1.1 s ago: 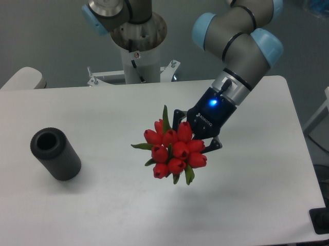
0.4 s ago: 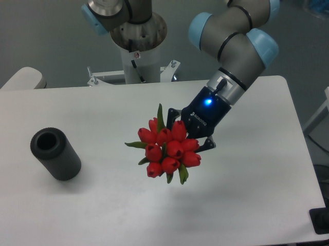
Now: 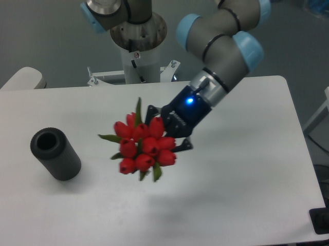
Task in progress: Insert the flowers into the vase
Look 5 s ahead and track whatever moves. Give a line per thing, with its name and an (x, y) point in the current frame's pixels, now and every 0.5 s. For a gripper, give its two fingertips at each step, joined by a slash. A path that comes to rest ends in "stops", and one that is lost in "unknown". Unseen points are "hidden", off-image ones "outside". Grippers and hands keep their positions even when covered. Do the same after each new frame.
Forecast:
red tulip bouquet: (143, 145) (111, 136) (72, 112) (39, 82) (25, 75) (24, 84) (29, 103) (35, 119) (39, 130) (38, 133) (36, 134)
gripper: (143, 158)/(140, 154) (115, 153)/(111, 149) (78, 129)/(75, 125) (40, 94)/(37, 89) (22, 93)/(20, 88) (24, 100)/(23, 96) (32, 116)/(31, 111) (40, 132)/(38, 127) (48, 145)/(43, 129) (58, 151)/(47, 120) (59, 150)/(49, 120)

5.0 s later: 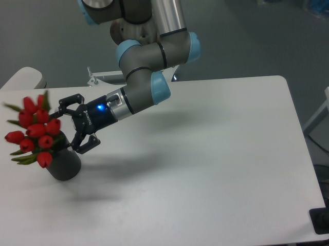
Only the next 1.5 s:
red tulip bouquet: (36, 134) (28, 133) stops
gripper: (59, 150)/(49, 120) (64, 150)/(54, 122) (118, 153)/(102, 129) (189, 153)/(165, 134)

